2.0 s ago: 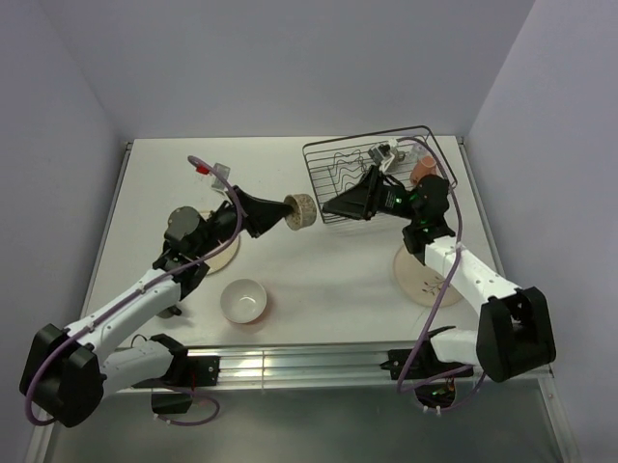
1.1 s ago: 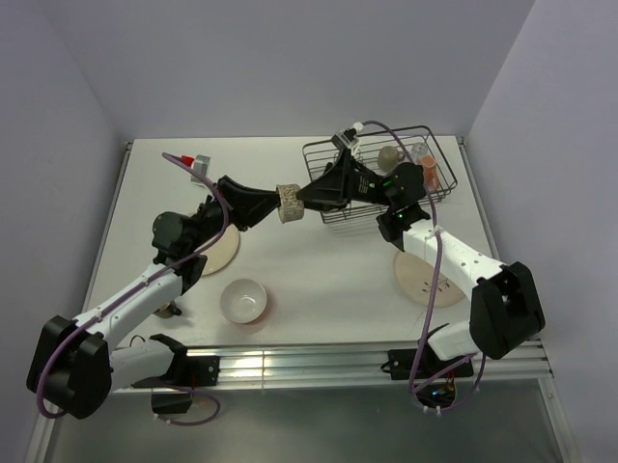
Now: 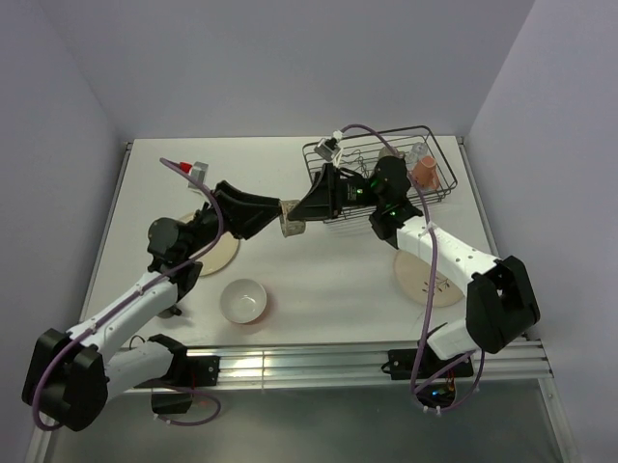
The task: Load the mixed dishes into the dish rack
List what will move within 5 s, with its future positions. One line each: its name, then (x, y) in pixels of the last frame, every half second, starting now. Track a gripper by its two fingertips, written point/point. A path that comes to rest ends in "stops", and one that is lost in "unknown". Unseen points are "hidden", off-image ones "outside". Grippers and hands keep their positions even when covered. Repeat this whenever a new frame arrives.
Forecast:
speckled beige cup: (293, 218) (330, 171) (382, 172) (396, 175) (399, 178) (398, 179) (397, 177) (397, 177) hidden hidden hidden
robot's left gripper: (280, 200)/(281, 207) (261, 207)/(270, 214) (241, 221)/(255, 227) (238, 229)/(253, 234) (239, 229)/(253, 233) (239, 229)/(254, 233) (240, 229)/(254, 233) (232, 235)/(249, 235) (181, 259)/(193, 244) (155, 292)/(167, 273) (161, 293)/(172, 278)
robot's right gripper: (288, 214)/(285, 216) (319, 178)/(328, 172) (377, 178)/(395, 166) (388, 182)/(404, 168) (386, 186)/(402, 173) (388, 186)/(403, 173) (387, 184)/(406, 169) (385, 163)/(405, 147) (345, 183)/(358, 163) (309, 230)/(315, 213) (318, 229)/(324, 214)

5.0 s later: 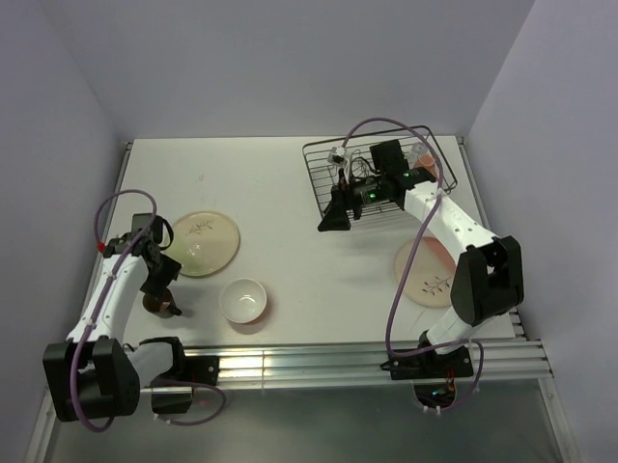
black mug: (160, 303) (162, 302) (191, 236) (255, 188) (266, 184) (267, 187) (266, 189) (271, 187) (317, 173) (392, 164) (412, 168)
robot's left gripper: (162, 295)/(172, 280) (169, 297)/(171, 294) (185, 233)/(186, 231) (260, 182)/(260, 181) (265, 178)/(265, 178) (266, 184)/(266, 184) (265, 188)/(265, 188) (262, 192)/(264, 192) (246, 198)/(257, 196) (238, 215)/(252, 213) (234, 222)/(250, 220)
robot's right gripper: (318, 228)/(324, 213) (320, 226)/(325, 212) (315, 233)/(318, 219) (292, 195)/(295, 189) (290, 170)/(287, 175) (270, 177)/(270, 184) (266, 180)/(268, 186) (271, 176)/(271, 183) (313, 165)/(318, 169) (404, 156)/(421, 155) (407, 162)/(423, 153)

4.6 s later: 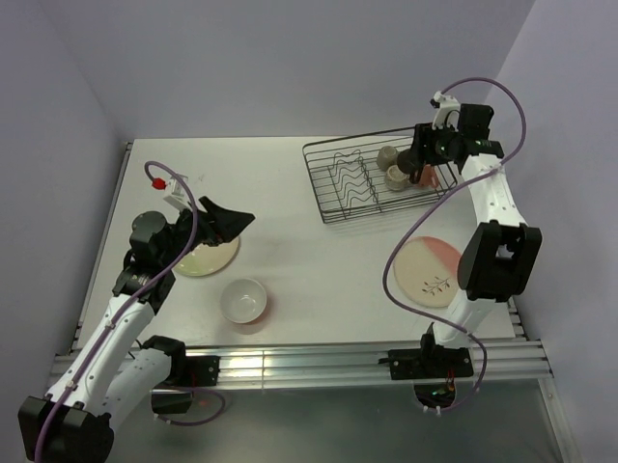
speckled beige cup: (397, 177) (397, 177) (396, 177) (395, 176) (393, 176) (389, 176) (384, 177) (384, 177) (384, 177) hidden hidden
black mug: (412, 162) (412, 170) (412, 178) (411, 184) stops
robot's left gripper: (237, 217)/(252, 215) (234, 223)/(250, 221) (234, 224)/(250, 221) (234, 225)/(250, 222) (235, 226)/(251, 222) (235, 226)/(251, 222) (236, 227)/(252, 223) (235, 229)/(253, 225) (233, 231)/(251, 225) (180, 252)/(193, 232) (172, 276)/(178, 259)
robot's right gripper: (406, 157)/(424, 154) (407, 165)/(421, 155) (407, 178)/(417, 163) (408, 190)/(416, 175) (411, 186)/(419, 171) (410, 193)/(415, 178) (408, 194)/(413, 179) (406, 187)/(414, 170) (403, 172)/(413, 153) (355, 177)/(363, 157) (289, 240)/(290, 225)

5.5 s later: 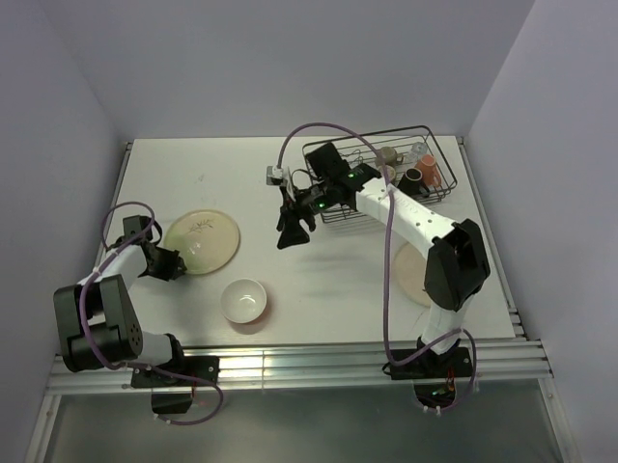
green and cream plate: (202, 241) (208, 236) (211, 233) (214, 229) (217, 225) (217, 226) (216, 229) (213, 233) (207, 231) (235, 185) (278, 137)
robot's left gripper: (182, 272)/(183, 269) (188, 266)/(189, 264) (196, 258)/(197, 257) (200, 256)/(200, 255) (201, 251)/(201, 249) (202, 259)/(205, 239) (202, 262)/(206, 242) (198, 241)/(200, 234) (193, 234)/(195, 230) (199, 178)/(203, 176) (270, 123)/(273, 126)
robot's right gripper: (277, 247)/(276, 230) (261, 259)/(250, 233) (245, 257)/(234, 234) (238, 261)/(229, 241) (235, 249)/(232, 242) (233, 248)/(232, 242) (231, 249)/(230, 243) (227, 253)/(227, 247) (228, 269)/(228, 245) (272, 199)/(272, 166) (336, 199)/(339, 165)

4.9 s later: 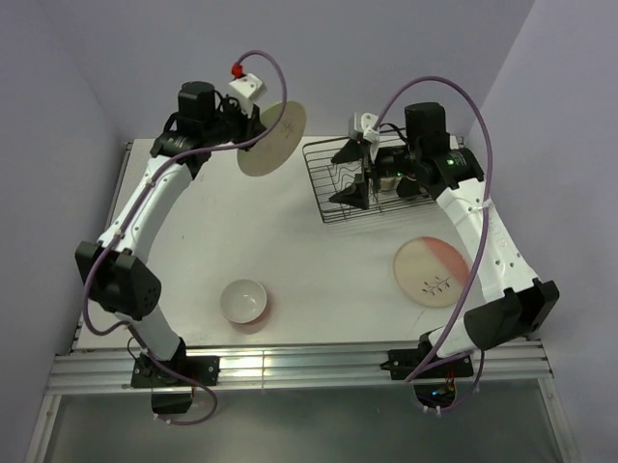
green and cream plate: (271, 138) (321, 129) (341, 124) (346, 131) (347, 142) (349, 149) (351, 153) stops
robot's left gripper: (264, 127)/(267, 130) (316, 119)/(318, 123) (334, 117)/(336, 121) (339, 123)/(341, 127) (340, 133)/(342, 136) (343, 143)/(345, 146) (347, 136)/(350, 143) (346, 139)/(351, 149) (341, 124)/(349, 134) (333, 114)/(343, 123) (317, 115)/(328, 127)
robot's right gripper: (329, 198)/(331, 162) (372, 209)/(382, 180) (378, 220)/(388, 194) (380, 222)/(390, 197) (380, 225)/(391, 202) stops

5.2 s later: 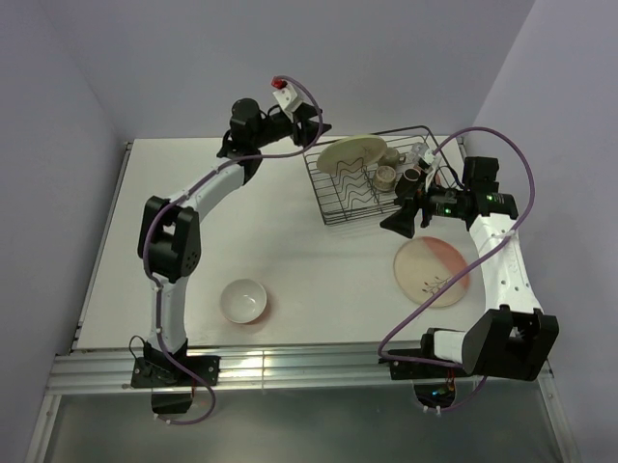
pink and cream plate: (432, 272) (432, 272) (432, 272) (432, 272) (432, 272) (432, 272) (432, 273) (432, 274) (429, 280) (410, 287) (387, 284)
robot's left gripper: (322, 113)/(331, 127) (333, 135)/(341, 148) (328, 131)/(339, 142) (324, 121)/(338, 129) (321, 130)/(337, 141) (282, 122)/(306, 136) (234, 198)/(258, 201) (223, 211)/(246, 211) (254, 222)/(272, 224) (292, 242)/(310, 249) (328, 254)/(346, 264)
robot's right gripper: (381, 222)/(394, 202) (381, 222)/(394, 202) (381, 221)/(394, 201) (381, 220)/(394, 200) (393, 212)/(412, 195) (429, 235)/(449, 220) (440, 252)/(447, 237) (441, 247)/(442, 243) (436, 253)/(436, 253) (412, 246)/(412, 246) (384, 244)/(384, 244)

